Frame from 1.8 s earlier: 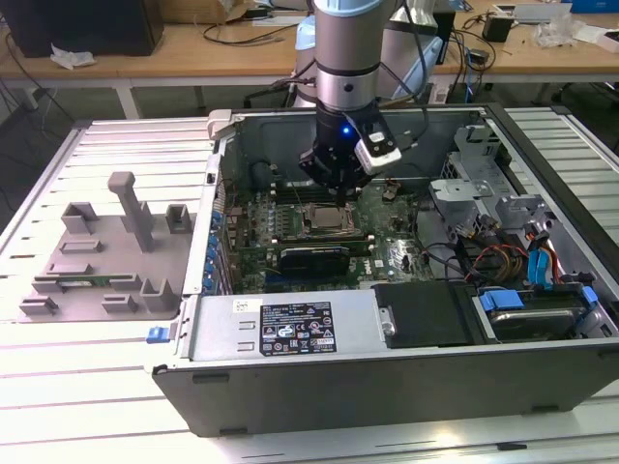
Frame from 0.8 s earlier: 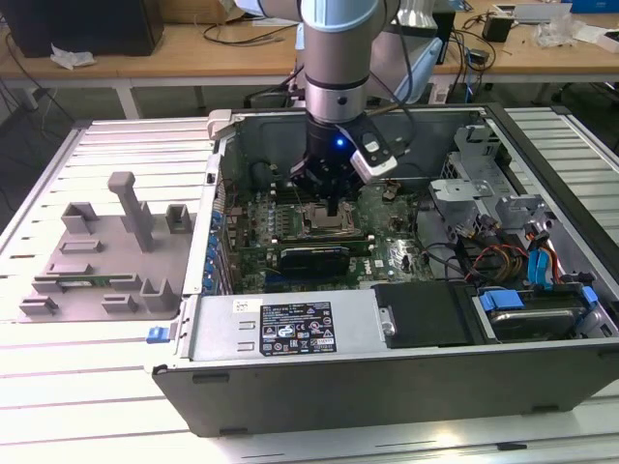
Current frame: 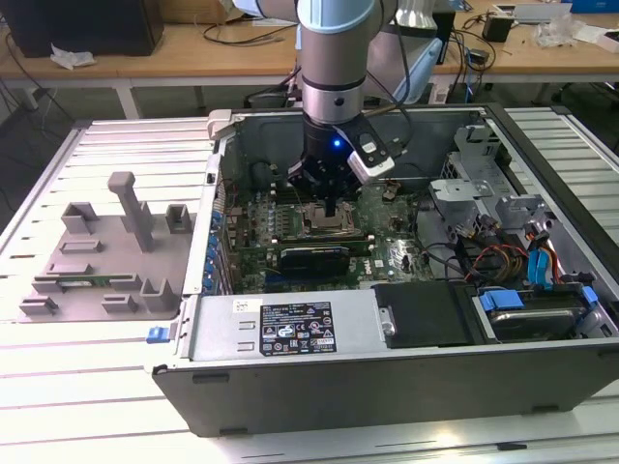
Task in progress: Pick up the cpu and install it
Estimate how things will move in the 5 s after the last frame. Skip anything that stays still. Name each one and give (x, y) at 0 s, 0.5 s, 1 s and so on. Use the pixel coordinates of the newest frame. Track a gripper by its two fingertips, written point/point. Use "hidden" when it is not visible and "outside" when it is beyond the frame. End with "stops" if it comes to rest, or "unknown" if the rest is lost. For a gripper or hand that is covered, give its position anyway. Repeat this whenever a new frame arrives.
gripper: (330, 215)/(329, 215) (323, 216)/(322, 216) (317, 218)/(317, 218) (314, 220)/(313, 220) stops

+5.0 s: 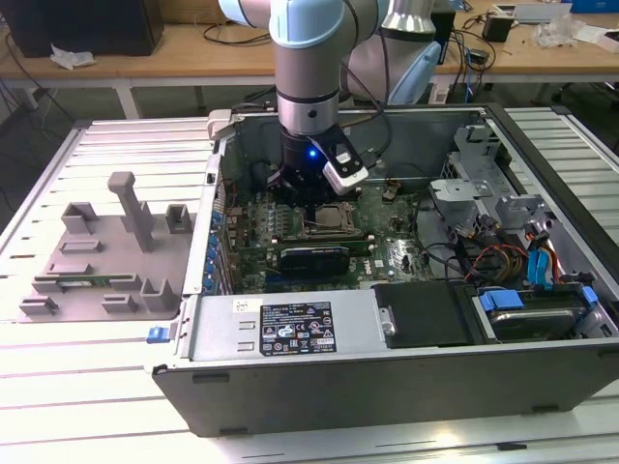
gripper: (311, 222)/(311, 222) (311, 217)/(311, 217) (312, 213)/(311, 213) (312, 209)/(311, 210) (313, 209)/(312, 209) (323, 209)/(323, 209) (329, 207)/(329, 207) stops

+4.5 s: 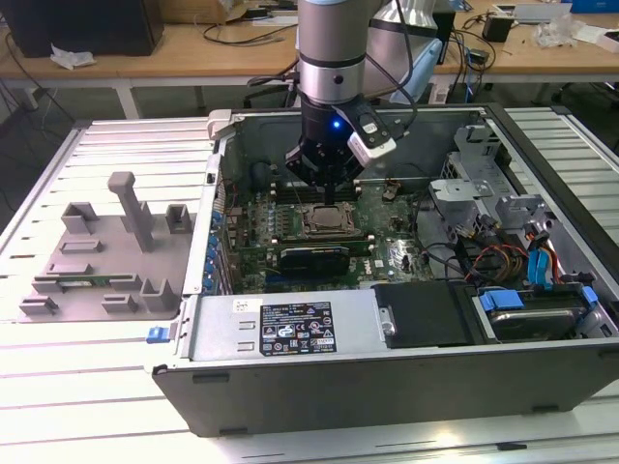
gripper: (329, 203)/(329, 203) (326, 204)/(325, 204) (319, 204)/(319, 204) (314, 204)/(314, 204) (310, 204)/(310, 204) (304, 205)/(304, 205) (299, 205)/(298, 205) (292, 205)/(292, 205) (287, 205)/(287, 205) (283, 201)/(283, 201) (283, 197)/(283, 197)

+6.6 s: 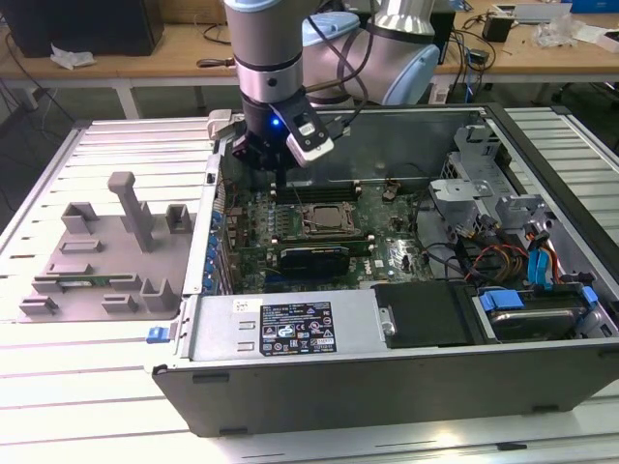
metal CPU socket lever: (297, 194) (298, 193) (299, 191) (302, 191) (307, 192) (313, 193) (318, 195) stops
gripper: (282, 185)/(282, 185) (282, 181)/(282, 181) (287, 180)/(287, 180) (297, 180)/(297, 180) (312, 180)/(311, 180) (319, 180)/(319, 180) (320, 181)/(320, 181) (321, 185)/(321, 185) (323, 188)/(322, 188) (324, 191)/(324, 191) (325, 193)/(325, 193)

